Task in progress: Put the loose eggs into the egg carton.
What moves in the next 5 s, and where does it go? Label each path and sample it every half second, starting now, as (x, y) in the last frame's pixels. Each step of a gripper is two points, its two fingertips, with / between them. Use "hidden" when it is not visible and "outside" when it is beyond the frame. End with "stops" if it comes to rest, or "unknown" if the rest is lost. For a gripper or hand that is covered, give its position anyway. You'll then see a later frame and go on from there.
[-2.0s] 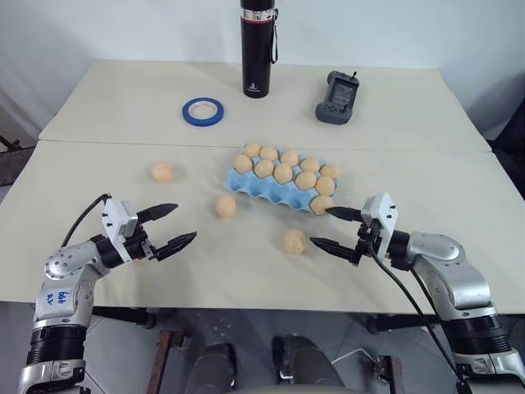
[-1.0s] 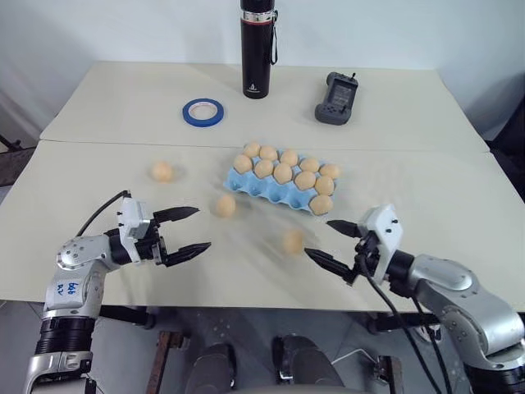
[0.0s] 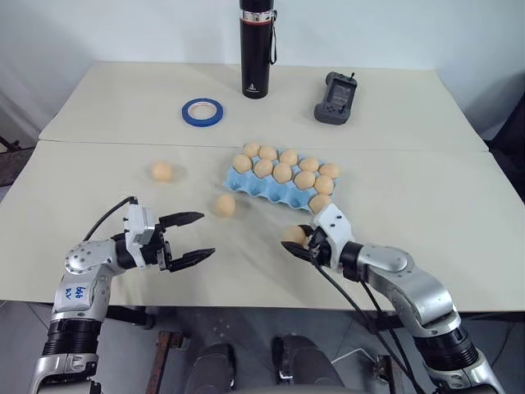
brown egg: (294, 236) (294, 190) (296, 192) (296, 195) (296, 195) (302, 195) stops
brown egg: (226, 206) (221, 206) (222, 206) (223, 206) (223, 206) (229, 205) (228, 205) (230, 206) (244, 192) (289, 169) (284, 186)
brown egg: hidden hidden hidden (126, 253) (126, 253) (134, 247) (131, 249) (131, 249) (135, 248) stops
left gripper: (204, 215)/(216, 250) (204, 209)/(218, 245) (197, 202)/(214, 236) (180, 185)/(203, 217) (130, 209)/(169, 230) (153, 200)/(191, 219) (207, 195)/(236, 208) (221, 199)/(242, 207) (235, 187)/(256, 195) (279, 164)/(300, 172) (280, 161)/(305, 176)
right gripper: (299, 226)/(281, 242) (300, 176)/(278, 194) (299, 173)/(279, 195) (299, 174)/(281, 205) (310, 203)/(305, 239) (318, 210)/(315, 247) (329, 208)/(323, 244) (332, 205)/(325, 240) (341, 214)/(332, 247) (343, 219)/(331, 251) (345, 222)/(331, 252)

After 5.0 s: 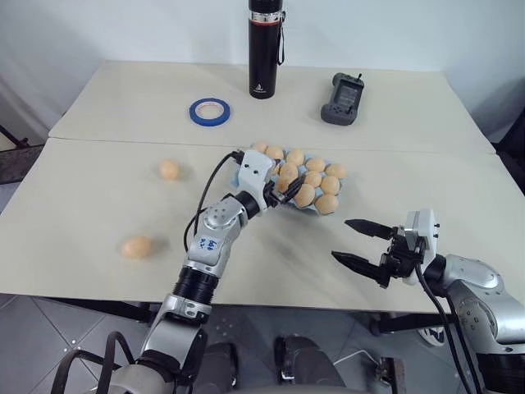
brown egg: (136, 247) (135, 248) (138, 246) (135, 247) (134, 248) (134, 248) (135, 243) (195, 171) (247, 167) (254, 171) (257, 176)
left gripper: (280, 161)/(305, 176) (260, 173)/(288, 192) (207, 211)/(234, 231) (106, 213)/(146, 222) (96, 234)/(136, 236) (118, 234)/(153, 237) (136, 231)/(157, 233) (203, 158)/(219, 168) (255, 155)/(267, 168) (236, 156)/(253, 170) (206, 157)/(230, 173)
right gripper: (345, 222)/(331, 252) (345, 219)/(331, 250) (343, 218)/(331, 249) (344, 216)/(331, 247) (340, 218)/(331, 251) (336, 217)/(326, 250) (337, 219)/(327, 251) (347, 207)/(333, 238) (361, 205)/(337, 231) (356, 206)/(333, 232) (349, 203)/(328, 230)

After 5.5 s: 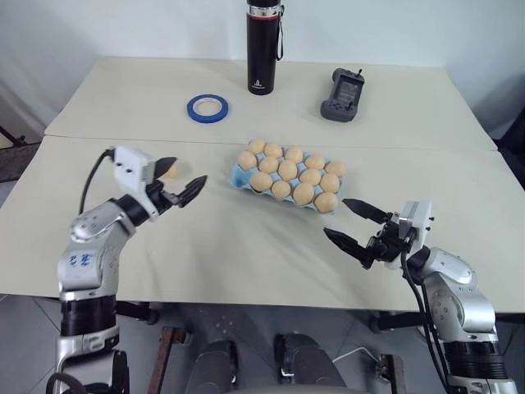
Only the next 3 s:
brown egg: (167, 168) (168, 168) (170, 168) (167, 168) (171, 168) (214, 142) (237, 163)
left gripper: (176, 158)/(207, 176) (103, 192)/(143, 194) (121, 156)/(158, 158) (156, 152)/(186, 153) (162, 163)/(185, 166) (208, 134)/(230, 141) (232, 153)/(252, 165)
right gripper: (342, 199)/(323, 228) (339, 203)/(322, 232) (331, 198)/(316, 227) (328, 201)/(312, 230) (329, 200)/(312, 228) (331, 199)/(314, 227) (339, 200)/(320, 227)

